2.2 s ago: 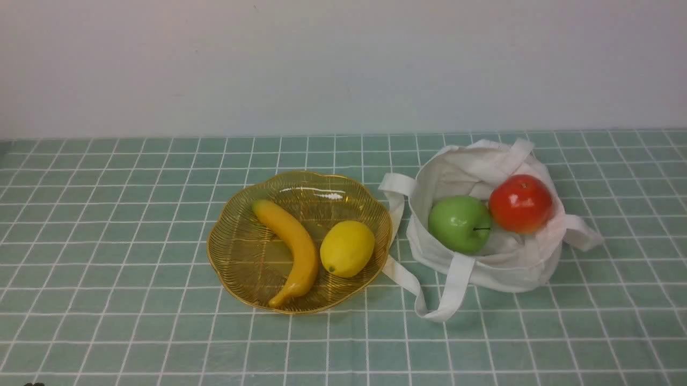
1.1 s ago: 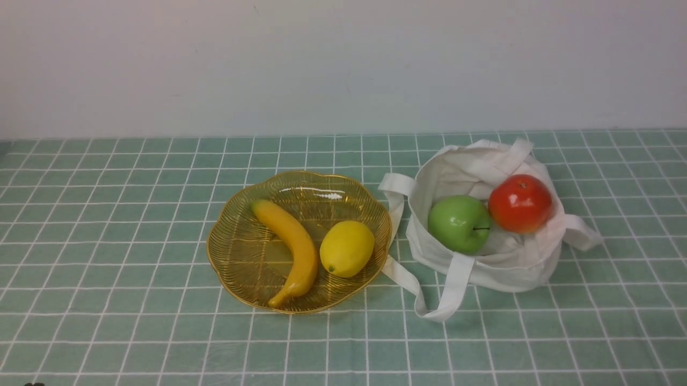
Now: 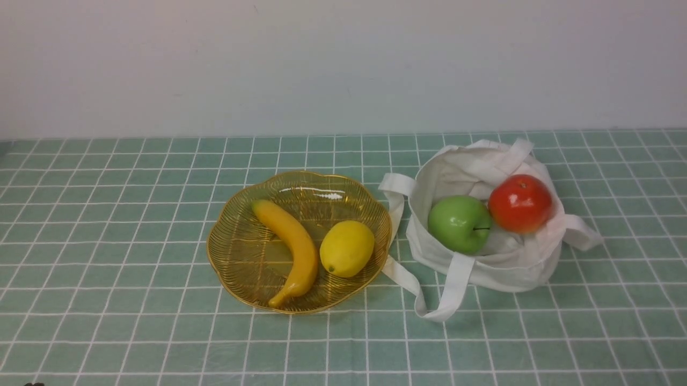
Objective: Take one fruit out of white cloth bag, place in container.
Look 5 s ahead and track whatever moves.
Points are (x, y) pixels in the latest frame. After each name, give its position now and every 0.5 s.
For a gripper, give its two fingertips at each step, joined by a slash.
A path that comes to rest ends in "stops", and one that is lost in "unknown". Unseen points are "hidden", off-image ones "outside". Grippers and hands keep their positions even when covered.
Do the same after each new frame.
robot's right gripper: outside outside (549, 246)/(549, 246) (525, 177)/(526, 177) (536, 175)/(558, 171) (518, 183)/(569, 175) (503, 189)/(550, 179) (499, 197)/(544, 184) (507, 204)/(537, 196) (525, 202)/(532, 199) (494, 207)/(546, 194)

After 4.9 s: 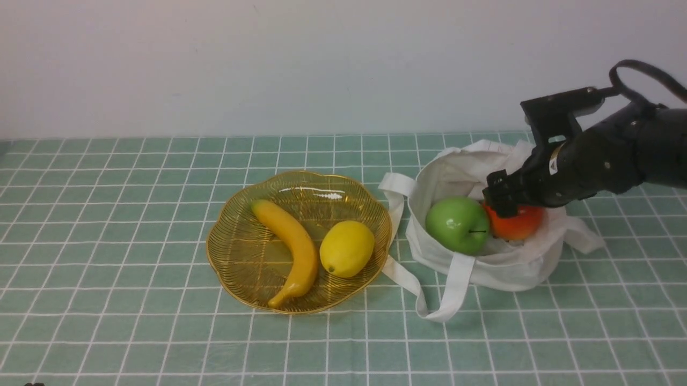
red round fruit: (514, 211) (516, 204) (518, 196) (494, 137) (305, 193) (298, 218) (278, 244) (263, 256) stops
robot's right gripper: (497, 201)/(547, 187) (495, 214)/(540, 202) (502, 200)/(548, 187) (493, 121)/(548, 110) (296, 207)/(340, 180) (283, 224)/(329, 203) (322, 186)/(372, 166) (454, 137)/(480, 122) outside outside (650, 331)/(650, 331)

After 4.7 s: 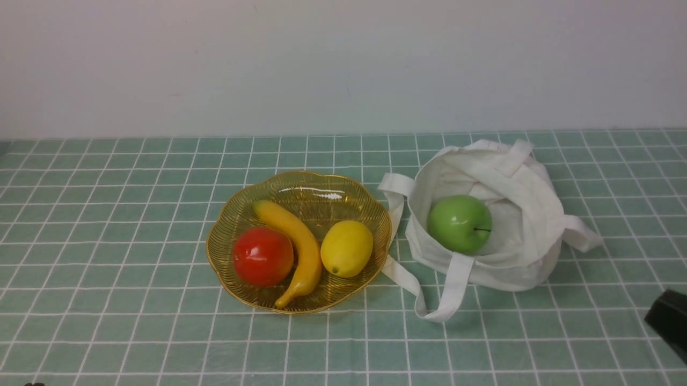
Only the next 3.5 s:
robot's right gripper: (670, 300)/(670, 300) (648, 341)/(648, 341) (684, 329)/(684, 329) outside outside stops

